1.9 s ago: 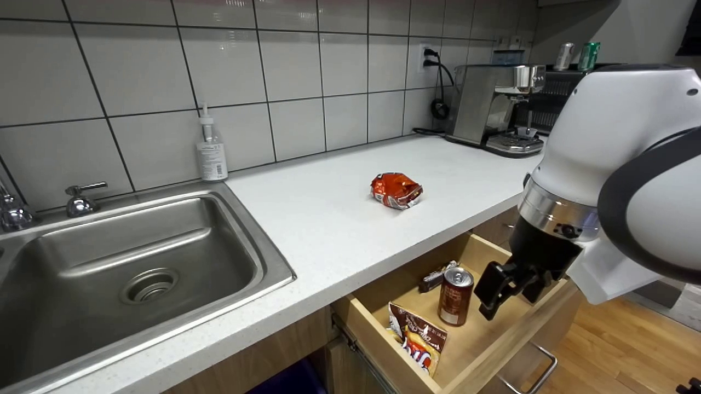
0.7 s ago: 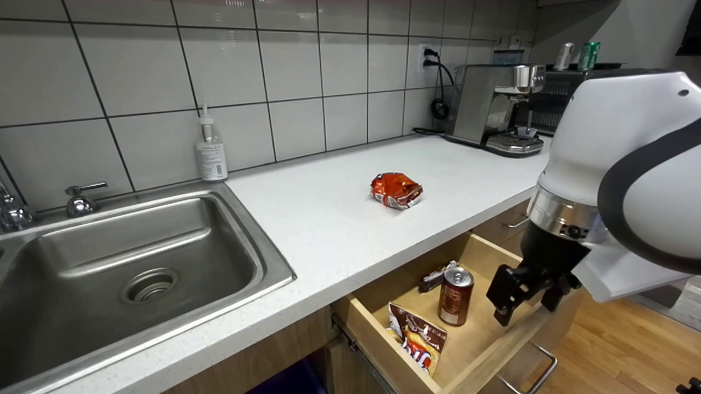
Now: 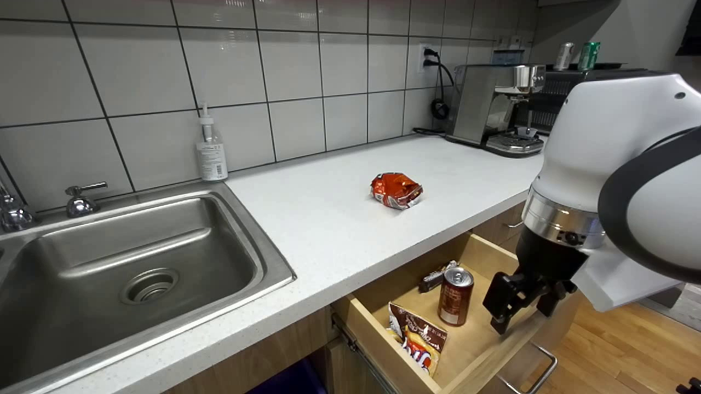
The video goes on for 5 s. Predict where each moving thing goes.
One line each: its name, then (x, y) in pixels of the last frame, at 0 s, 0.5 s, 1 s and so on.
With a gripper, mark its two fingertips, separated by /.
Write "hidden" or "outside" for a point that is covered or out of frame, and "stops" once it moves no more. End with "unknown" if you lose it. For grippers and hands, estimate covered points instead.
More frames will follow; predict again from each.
gripper: (539, 311)/(499, 329) (538, 319)/(501, 341) (536, 321)/(501, 343) (535, 320)/(500, 343) (532, 319)/(498, 342) (529, 324)/(497, 350) (534, 331)/(508, 360) (537, 334)/(511, 364) (551, 351)/(529, 385) (558, 351)/(535, 387) (558, 344)/(528, 377)

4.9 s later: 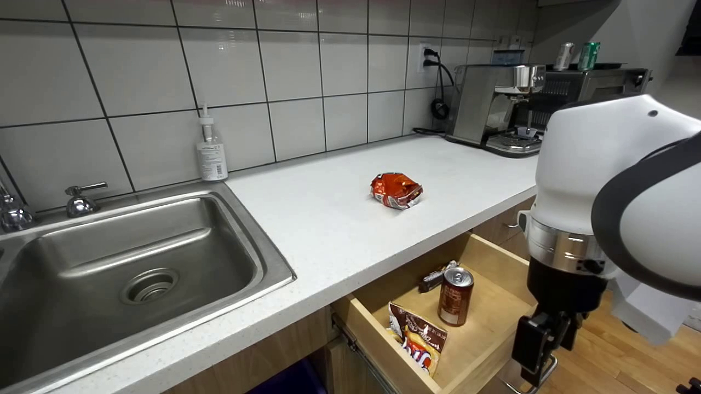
wooden drawer with metal handle: (466, 325) (463, 324) (461, 323) (459, 323) (458, 322) (456, 322) (455, 321) (449, 320) (438, 316) (426, 313) (418, 310)
brown soda can: (456, 297) (453, 295) (450, 293) (448, 291) (447, 290) (446, 289) (444, 288) (439, 284) (427, 276) (417, 269) (416, 268)
brown snack bag: (417, 339) (415, 337) (412, 335) (410, 333) (409, 332) (408, 331) (407, 330) (401, 324) (390, 315) (380, 306) (373, 301)
dark wrapped snack bar: (437, 278) (435, 276) (432, 275) (430, 273) (430, 273) (429, 272) (427, 271) (422, 268) (416, 264) hidden hidden
gripper: (559, 345)/(531, 380) (554, 340)/(520, 371) (552, 334)/(517, 360) (551, 326)/(515, 350) (553, 320)/(517, 343) (555, 310)/(524, 336) (553, 306)/(525, 334) (542, 301)/(516, 328) (520, 289)/(495, 314) (503, 279)/(477, 302) (493, 274)/(467, 295)

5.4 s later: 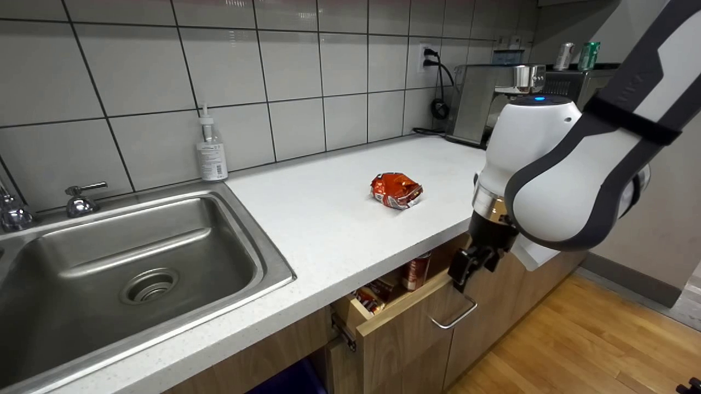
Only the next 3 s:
gripper: (487, 269)/(461, 289) (479, 260)/(453, 279) (474, 254)/(448, 272) (474, 257)/(448, 276) (485, 263)/(457, 282) (493, 254)/(463, 271) (499, 245)/(467, 261)

